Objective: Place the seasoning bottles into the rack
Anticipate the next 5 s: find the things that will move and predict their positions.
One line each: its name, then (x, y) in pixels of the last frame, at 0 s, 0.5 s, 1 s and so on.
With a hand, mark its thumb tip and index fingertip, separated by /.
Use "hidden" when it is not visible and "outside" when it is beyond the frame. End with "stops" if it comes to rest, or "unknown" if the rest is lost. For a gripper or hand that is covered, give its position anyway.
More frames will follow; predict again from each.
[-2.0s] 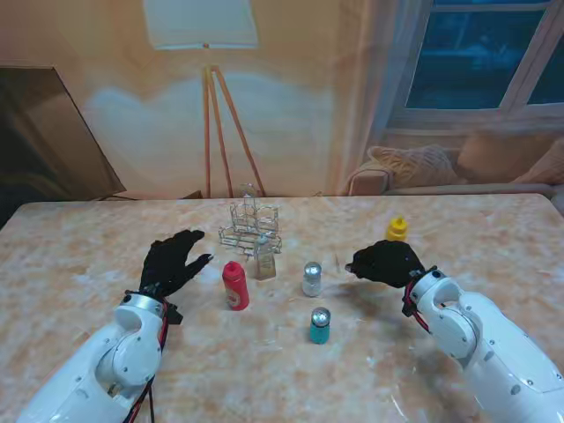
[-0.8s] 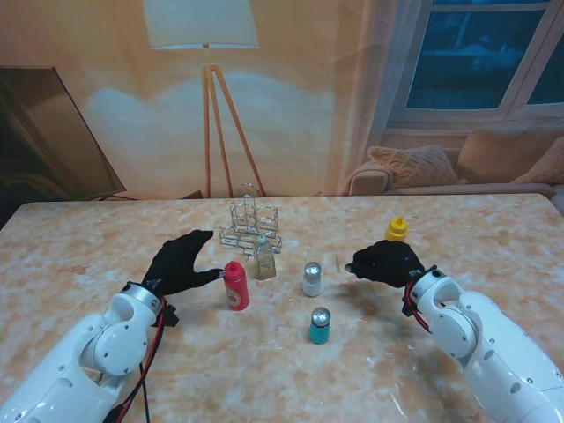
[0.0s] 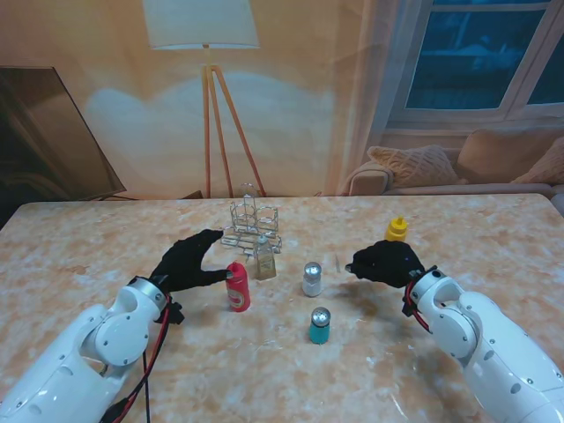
red ketchup bottle: (237, 287) (236, 288) (236, 287) (235, 284) (235, 280) (229, 247) (220, 205) (219, 182) (224, 180) (228, 182) (230, 183)
left hand: (230, 274)/(222, 233) (237, 284)/(232, 243) (237, 286)/(240, 256) (237, 286)/(239, 259) (238, 284)/(237, 256) (231, 250)/(228, 222) (222, 206)/(218, 180) (222, 182)/(216, 157) (226, 179)/(220, 155) (229, 180)/(223, 157) (231, 182)/(226, 158)

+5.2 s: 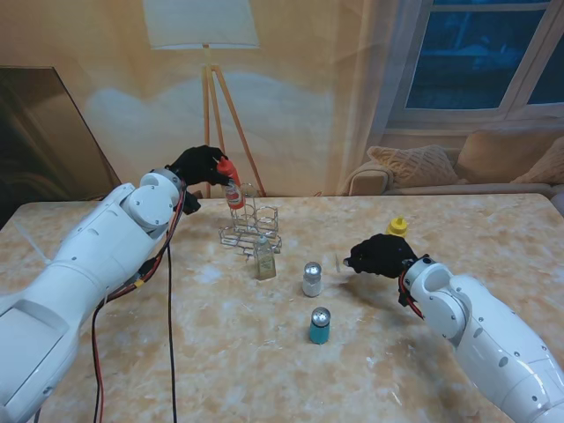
red ketchup bottle: (231, 183) (232, 184) (231, 182) (232, 180) (234, 186) (237, 192) (239, 194) (242, 198) (242, 203) stops
left hand: (232, 182)/(227, 159) (233, 183)/(228, 159) (232, 180)/(220, 157) (232, 178)/(218, 156) (232, 185)/(222, 163) (235, 192)/(228, 169) (239, 195)/(234, 171) (242, 198)/(239, 174) (242, 202)/(240, 178) (241, 206)/(240, 183) (240, 205)/(241, 183)

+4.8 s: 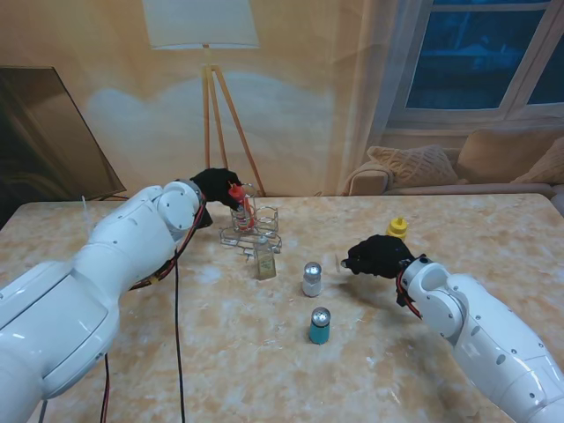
left hand: (241, 208)/(241, 184) (240, 202)/(241, 182) (239, 204)/(241, 183) (239, 206)/(242, 184) (221, 197)/(224, 169) (218, 232)/(220, 204) (241, 255)/(242, 227) (254, 260)/(254, 233) (264, 262)/(261, 234) (271, 264)/(266, 236) (271, 267)/(270, 240)

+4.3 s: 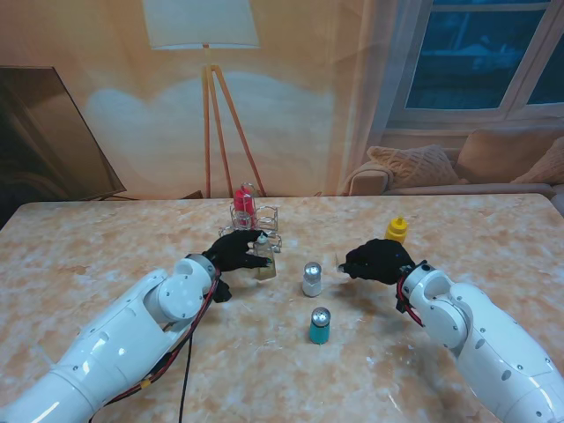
clear glass oil bottle: (264, 259) (265, 261) (266, 264) (266, 264) (257, 248) (248, 230) (246, 226) (246, 229) (247, 232) (249, 235) (250, 237)
left hand: (271, 263)/(265, 234) (271, 266)/(268, 239) (271, 269)/(272, 243) (269, 270)/(273, 244) (260, 254)/(265, 230) (251, 235)/(257, 214) (249, 230)/(256, 209) (248, 232)/(257, 212) (247, 236)/(256, 215) (250, 239)/(257, 218) (253, 240)/(258, 219)

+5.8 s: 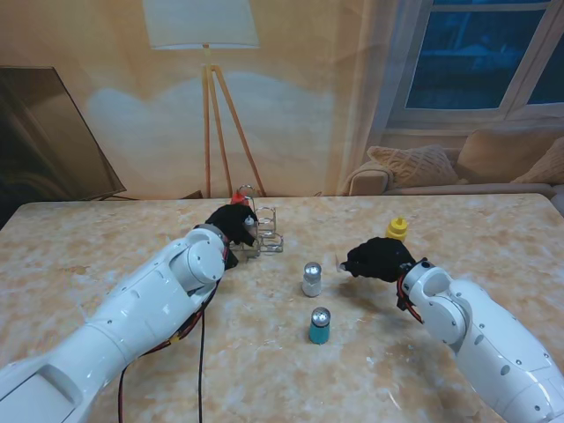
left hand: (256, 243)/(256, 221) (255, 239)/(253, 219) (255, 235)/(252, 218) (253, 232)/(253, 215) (247, 224)/(246, 206) (245, 230)/(248, 209) (277, 256)/(283, 236) (298, 272)/(305, 251) (309, 277)/(316, 252) (315, 282)/(323, 259) (316, 285)/(325, 264)

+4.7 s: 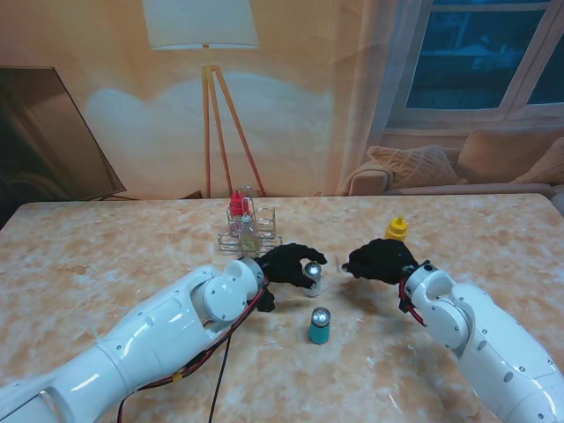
white salt shaker: (312, 279) (312, 280) (312, 281) (304, 275) (293, 268) (260, 254) (226, 241) (217, 231) (223, 226) (227, 228) (228, 231)
left hand: (316, 285)/(325, 262) (316, 285)/(324, 265) (316, 285)/(323, 269) (307, 279)/(315, 264) (297, 272)/(305, 256) (262, 259)/(269, 243) (228, 245)/(234, 229) (220, 234)/(224, 218) (227, 227)/(230, 212) (231, 228)/(234, 213) (233, 232)/(235, 218)

